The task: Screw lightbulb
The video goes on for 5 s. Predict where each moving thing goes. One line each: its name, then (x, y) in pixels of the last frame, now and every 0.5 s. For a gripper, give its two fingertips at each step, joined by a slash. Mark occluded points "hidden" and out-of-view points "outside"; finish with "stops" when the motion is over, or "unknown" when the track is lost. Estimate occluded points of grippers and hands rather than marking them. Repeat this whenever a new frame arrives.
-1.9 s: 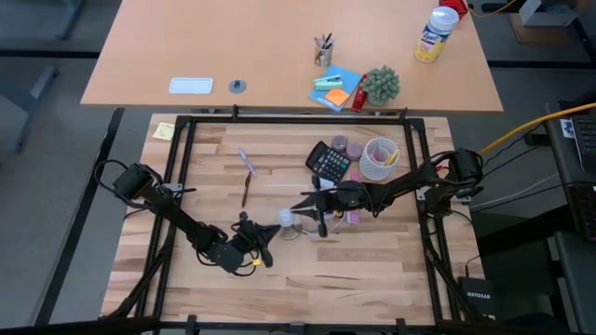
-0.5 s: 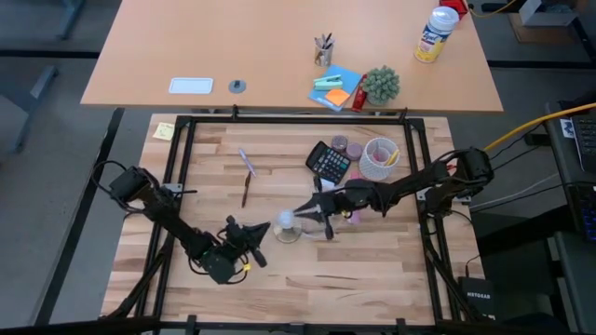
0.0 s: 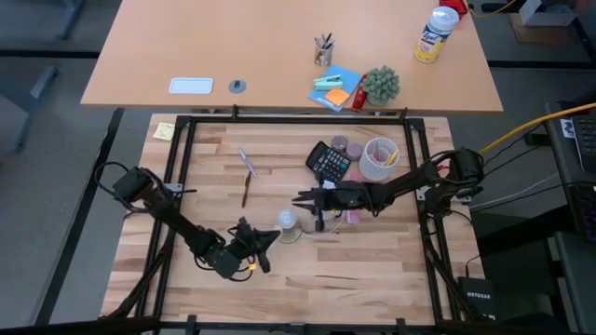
robot's left gripper: (280, 232)/(280, 232) (281, 225)/(281, 225) (277, 218)/(277, 218) (271, 216)/(271, 216) (272, 234)/(272, 234) (278, 230)/(278, 230) (279, 227)/(279, 227) (278, 222)/(278, 222) (275, 217)/(275, 217) (272, 210)/(273, 210) (276, 233)/(276, 233)
robot's right gripper: (292, 203)/(292, 201) (293, 213)/(292, 210) (295, 223)/(294, 220) (294, 216)/(294, 214) (295, 202)/(295, 199) (295, 203)/(295, 201) (292, 208)/(292, 206) (293, 215)/(293, 213) (294, 224)/(294, 222) (292, 221)/(292, 219) (292, 206)/(292, 204)

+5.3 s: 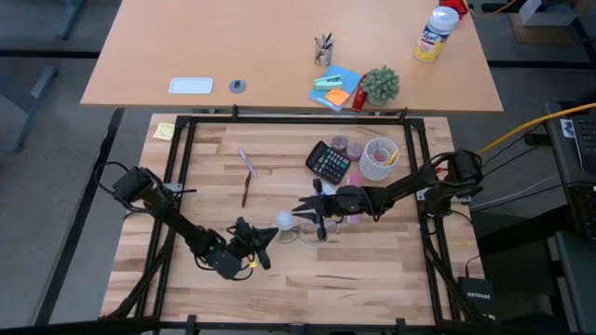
white power cord with switch: (325, 211) (325, 214) (323, 225) (321, 236) (319, 247) (312, 253) (304, 259) (299, 262) stops
robot's left gripper: (278, 229)/(278, 229) (276, 219)/(276, 219) (274, 211)/(274, 211) (270, 222)/(270, 222) (277, 224)/(277, 224) (278, 220)/(278, 220) (275, 212)/(275, 212) (273, 210)/(273, 210) (272, 213)/(272, 213) (279, 200)/(279, 200) (280, 203)/(280, 203)
robot's right gripper: (292, 213)/(292, 211) (293, 220)/(292, 217) (293, 222)/(292, 220) (292, 206)/(292, 203) (294, 208)/(294, 206) (292, 214)/(292, 211) (294, 223)/(293, 220) (292, 225)/(292, 223) (296, 232)/(295, 229) (295, 217)/(295, 214) (293, 212)/(293, 209)

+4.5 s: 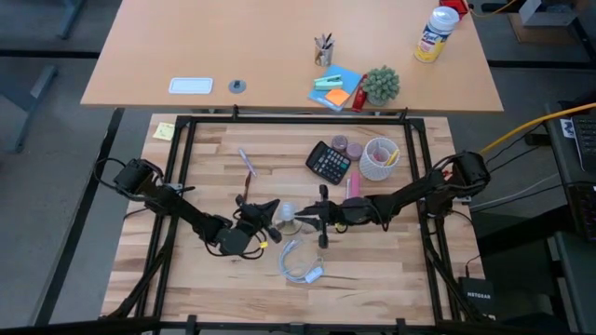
robot's left gripper: (279, 200)/(279, 200) (280, 203)/(280, 203) (281, 213)/(281, 213) (275, 210)/(275, 210) (280, 206)/(280, 206) (280, 209)/(280, 209) (280, 221)/(280, 221) (274, 214)/(274, 214) (278, 205)/(278, 205) (280, 211)/(280, 211) (280, 225)/(280, 225)
robot's right gripper: (295, 217)/(295, 214) (293, 212)/(293, 209) (293, 205)/(293, 202) (291, 202)/(292, 199) (297, 223)/(297, 221) (296, 210)/(296, 208) (296, 201)/(296, 198) (297, 197)/(297, 195) (297, 219)/(298, 217) (296, 212)/(296, 210) (295, 200)/(295, 198)

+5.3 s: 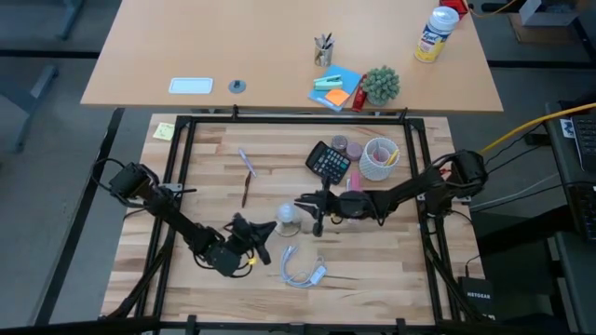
robot's left gripper: (277, 223)/(277, 223) (274, 211)/(274, 211) (281, 209)/(281, 209) (282, 218)/(282, 218) (280, 221)/(280, 221) (269, 205)/(269, 205) (275, 197)/(275, 197) (277, 202)/(277, 202) (277, 214)/(277, 214) (270, 206)/(270, 206) (277, 201)/(277, 201)
robot's right gripper: (294, 203)/(295, 201) (298, 226)/(298, 223) (295, 216)/(295, 214) (296, 204)/(297, 202) (295, 201)/(296, 199) (297, 218)/(298, 216) (293, 209)/(294, 206) (292, 200)/(293, 198) (293, 194)/(293, 191) (293, 203)/(294, 200) (295, 215)/(295, 213)

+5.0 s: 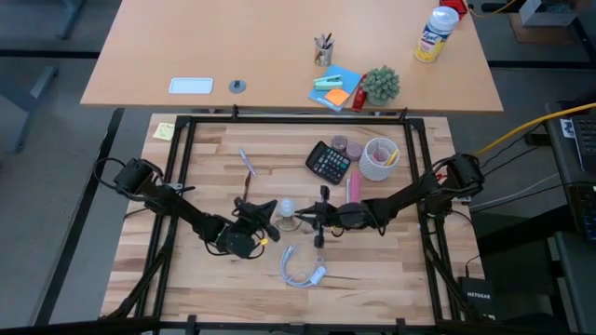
robot's left gripper: (277, 201)/(277, 201) (278, 203)/(278, 203) (278, 216)/(278, 216) (268, 210)/(268, 210) (274, 198)/(274, 198) (277, 205)/(277, 205) (276, 215)/(276, 215) (265, 207)/(265, 207) (274, 198)/(274, 198) (276, 207)/(276, 207) (274, 215)/(274, 215)
robot's right gripper: (295, 215)/(295, 213) (293, 205)/(294, 203) (294, 197)/(295, 194) (293, 201)/(294, 198) (293, 212)/(294, 210) (293, 199)/(294, 197) (293, 195)/(294, 193) (295, 215)/(295, 212) (291, 210)/(291, 208) (291, 199)/(292, 197) (291, 194)/(292, 192)

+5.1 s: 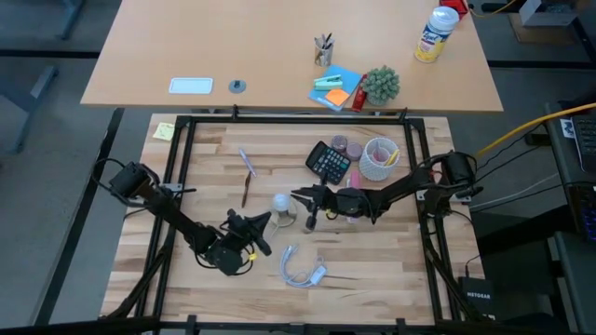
white light bulb: (281, 203) (281, 203) (283, 203) (284, 202) (283, 201) (285, 201) (286, 202) (292, 209) (301, 221) (310, 232) (313, 236)
round lamp socket base: (283, 214) (283, 214) (284, 214) (285, 214) (286, 212) (286, 212) (286, 212) (283, 210) (280, 205) (275, 201) (275, 200)
robot's left gripper: (272, 213)/(272, 213) (267, 205)/(267, 205) (275, 196)/(275, 196) (276, 199)/(276, 199) (278, 211)/(278, 211) (267, 206)/(267, 206) (272, 190)/(272, 190) (279, 195)/(279, 195) stops
robot's right gripper: (291, 194)/(291, 192) (292, 217)/(292, 215) (291, 211)/(291, 209) (291, 203)/(292, 201) (293, 191)/(294, 189) (293, 193)/(294, 191) (294, 216)/(295, 213) (293, 201)/(293, 199) (291, 201)/(292, 199) (292, 201)/(292, 199) (301, 232)/(300, 230)

